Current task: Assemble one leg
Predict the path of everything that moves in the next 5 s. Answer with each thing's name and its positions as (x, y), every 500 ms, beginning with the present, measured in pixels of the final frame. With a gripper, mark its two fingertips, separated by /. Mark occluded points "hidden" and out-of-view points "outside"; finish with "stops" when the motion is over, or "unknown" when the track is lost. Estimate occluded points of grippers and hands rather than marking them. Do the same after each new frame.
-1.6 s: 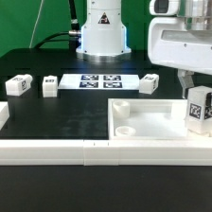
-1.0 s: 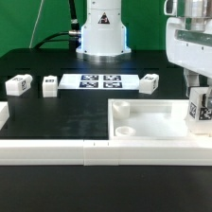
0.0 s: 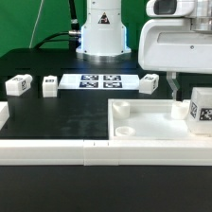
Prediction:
gripper: (183, 101)/outside (182, 102)/outside (194, 102)/outside (191, 102)/(210, 104) (191, 100)/(206, 105) (198, 100)/(202, 105) (194, 97)/(208, 108) (187, 97)/outside (183, 100)/outside (186, 101)/outside (193, 102)/outside

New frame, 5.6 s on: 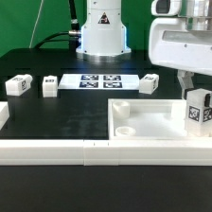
gripper: (193, 100)/(208, 105) (196, 100)/(202, 105) (200, 100)/(200, 105) (201, 97)/(204, 108) (193, 97)/outside (182, 99)/outside (177, 101)/outside (189, 101)/(209, 103) (190, 101)/(208, 104) (195, 100)/(206, 104) (199, 100)/(199, 105)

